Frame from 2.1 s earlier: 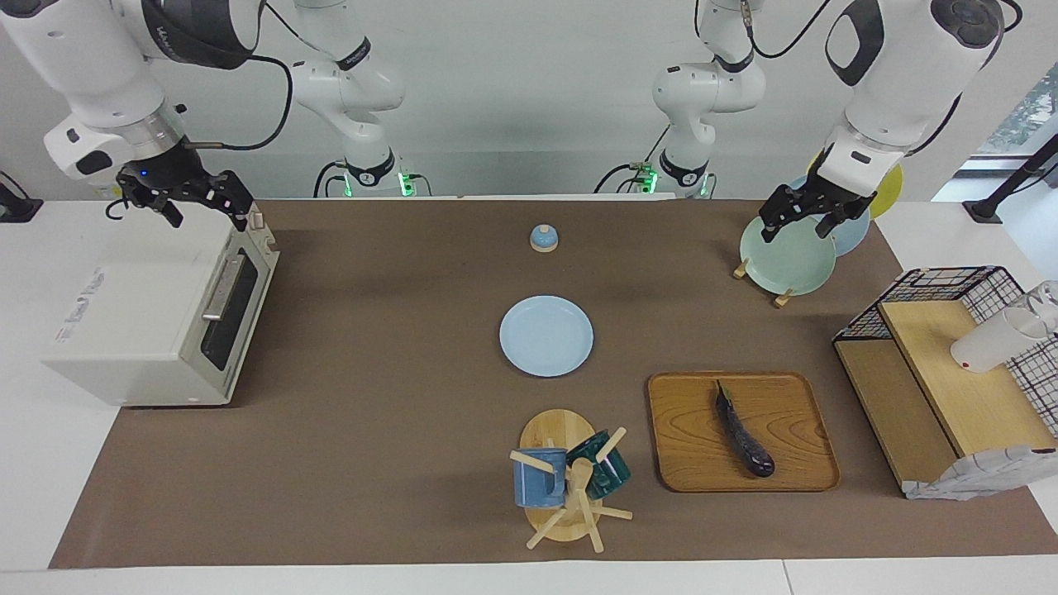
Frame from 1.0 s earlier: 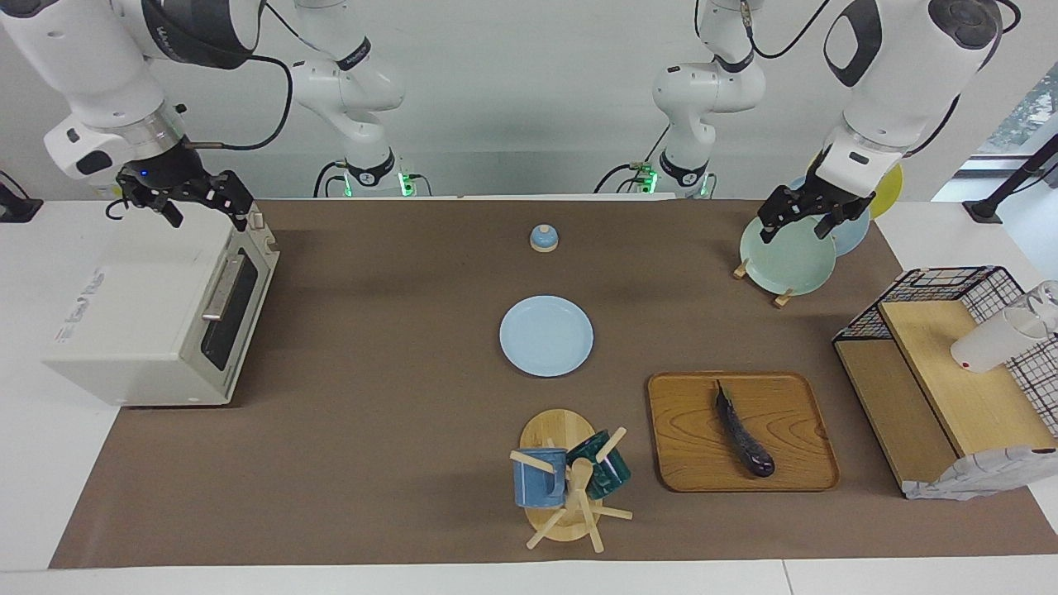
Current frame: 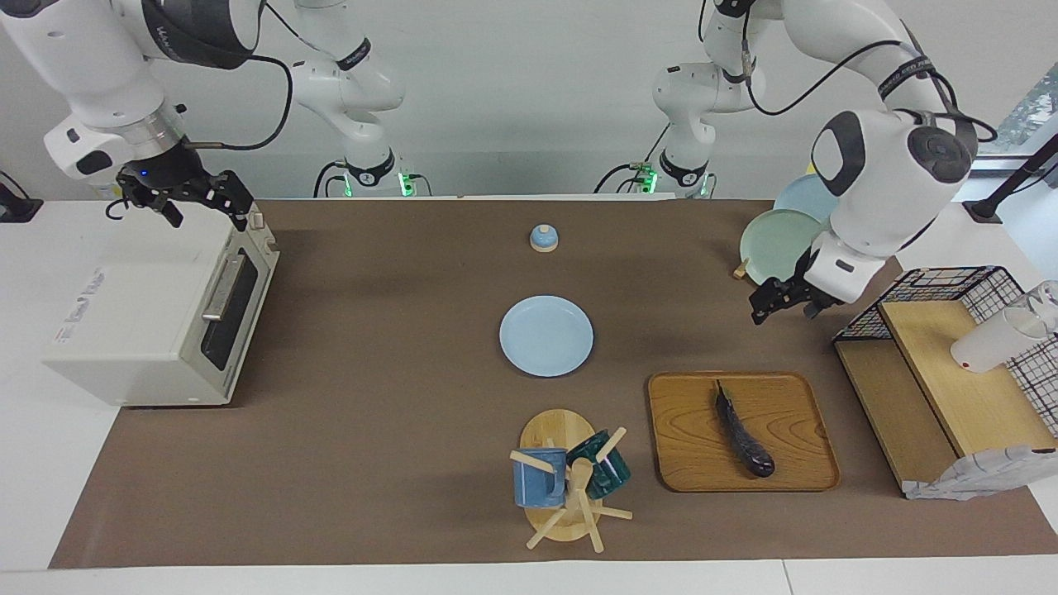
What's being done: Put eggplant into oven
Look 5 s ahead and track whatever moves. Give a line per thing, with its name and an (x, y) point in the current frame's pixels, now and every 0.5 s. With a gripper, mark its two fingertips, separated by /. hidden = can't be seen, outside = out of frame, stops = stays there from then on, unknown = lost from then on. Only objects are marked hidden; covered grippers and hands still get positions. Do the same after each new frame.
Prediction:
dark purple eggplant: (744, 436) (744, 436) (744, 436) (744, 436) (744, 437) (746, 439) (741, 402) (637, 345) (557, 319) (545, 322) (543, 327)
oven door with glass window: (231, 311) (231, 311) (231, 311) (231, 311) (231, 311) (231, 311) (231, 311) (231, 311) (231, 311) (234, 311) (258, 321)
robot's left gripper: (753, 360)/(800, 354) (732, 417)/(776, 410) (727, 432)/(770, 425) (721, 434)/(764, 427) (722, 435)/(750, 431) (733, 432)/(746, 430) (719, 374)/(732, 372) (603, 334)/(617, 332) (534, 316)/(547, 315) (532, 326)/(544, 325) (530, 328)/(551, 326)
robot's right gripper: (179, 223)/(240, 227) (179, 223)/(240, 227) (179, 223)/(240, 227) (179, 223)/(240, 227) (179, 223)/(240, 227) (179, 223)/(240, 227) (181, 223)/(240, 228) (211, 250)/(225, 251) (220, 278)/(221, 278) (227, 287)/(228, 287) (292, 310)/(293, 311)

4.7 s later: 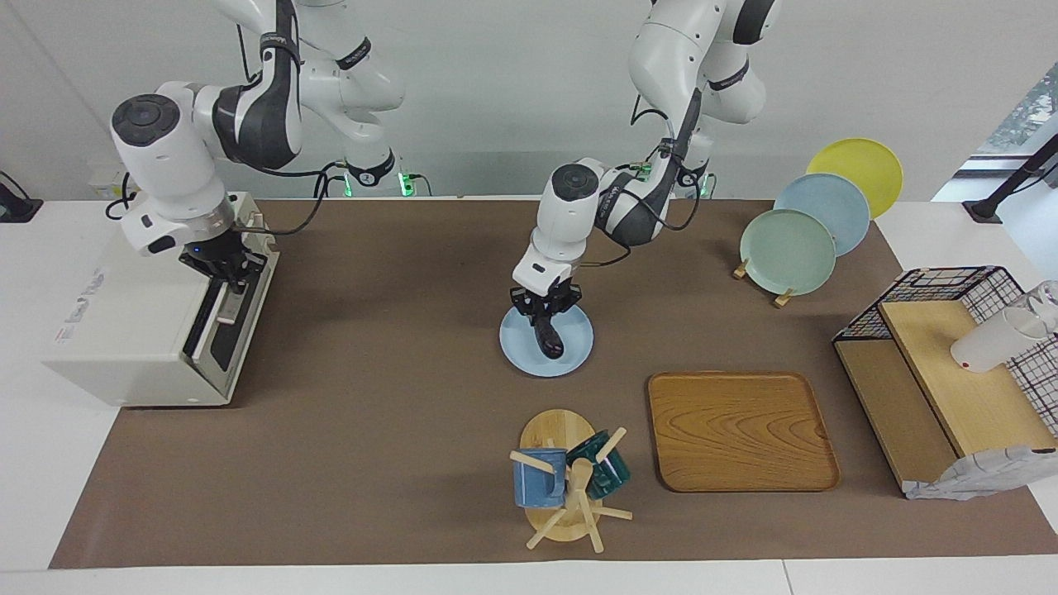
dark purple eggplant: (544, 326) (543, 328) (542, 329) (542, 329) (542, 329) (542, 329) (531, 327) (487, 318) (418, 314) (307, 317) (239, 324)
light blue plate: (546, 336) (546, 336) (546, 336) (546, 336) (546, 336) (546, 336) (534, 333) (491, 324) (424, 317) (316, 316) (251, 321)
oven door with glass window: (235, 311) (269, 326) (286, 335) stops
robot's left gripper: (532, 327)/(545, 325) (539, 334)/(572, 330) (656, 330)/(702, 320) (754, 295)/(803, 290) (759, 253)/(809, 250) (756, 251)/(806, 249) (762, 246)/(813, 244) stops
robot's right gripper: (240, 290)/(241, 290) (314, 325)/(314, 325) (332, 352)/(333, 352) (414, 345)/(414, 345) (553, 317)/(576, 321) (569, 330)/(595, 330) (578, 329)/(602, 327) (572, 327)/(574, 327) (473, 327)/(474, 327) (341, 317)/(342, 317) (292, 324)/(293, 324)

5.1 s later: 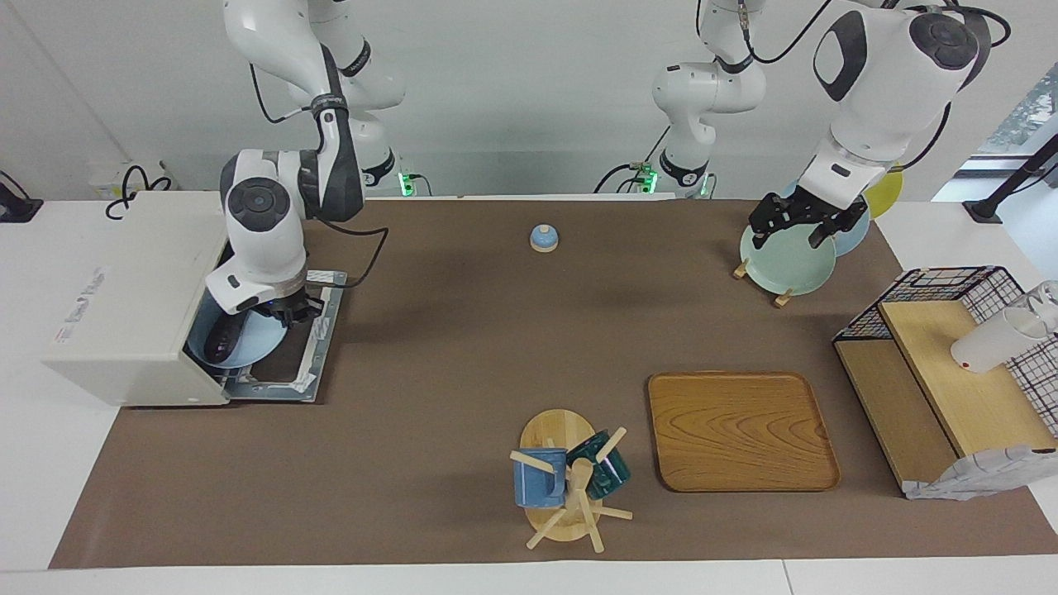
dark purple eggplant: (227, 329) (214, 322) (219, 321) (223, 319) (223, 319) (223, 319) (207, 314) hidden hidden hidden hidden
light blue plate: (238, 326) (227, 319) (229, 319) (231, 319) (231, 319) (231, 319) (217, 314) (204, 316) stops
oven door with glass window: (288, 336) (288, 336) (288, 336) (288, 336) (288, 336) (288, 336) (271, 326) (239, 312) stops
robot's right gripper: (286, 325)/(287, 325) (275, 321)/(276, 321) (275, 322)/(297, 324) (339, 339)/(339, 339) (342, 347)/(343, 347) (332, 344)/(333, 344) (312, 324)/(312, 324) (221, 288)/(222, 288) (205, 221)/(206, 221) (199, 232)/(237, 231) (197, 231)/(260, 231)

